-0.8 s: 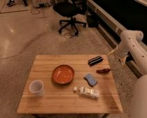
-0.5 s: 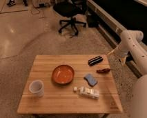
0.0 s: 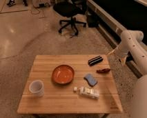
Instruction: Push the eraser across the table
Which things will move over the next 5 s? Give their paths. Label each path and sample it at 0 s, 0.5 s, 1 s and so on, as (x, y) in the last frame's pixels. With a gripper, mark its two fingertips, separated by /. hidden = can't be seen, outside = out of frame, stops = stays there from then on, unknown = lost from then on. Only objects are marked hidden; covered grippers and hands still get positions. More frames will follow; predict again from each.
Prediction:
black eraser with white stripes: (96, 61) (96, 61) (96, 61) (96, 61) (96, 61) (96, 61) (96, 61) (96, 61) (95, 61) (94, 61) (91, 61)
robot's right gripper: (120, 65)/(107, 57) (120, 65)/(107, 57) (120, 65)/(107, 57) (120, 64)/(106, 56) (117, 65)/(104, 58) (116, 63)/(103, 57) (114, 63)/(103, 57) (113, 62)/(102, 56) (114, 63)/(102, 58) (113, 64)/(101, 59) (109, 68)/(97, 62)

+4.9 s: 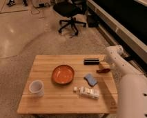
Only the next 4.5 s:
black eraser with white stripes: (91, 62) (89, 61) (86, 61) (83, 60) (80, 59) (78, 59) (75, 59) (71, 59) (68, 59) (65, 59)
robot's right gripper: (110, 67)/(98, 62) (106, 66)/(94, 62) (105, 65)/(92, 62) (101, 64)/(89, 62) (99, 63)/(87, 61) (96, 62)/(84, 60) (93, 61)/(81, 60) (89, 61)/(77, 60) (85, 60)/(74, 60) (82, 60)/(71, 61)

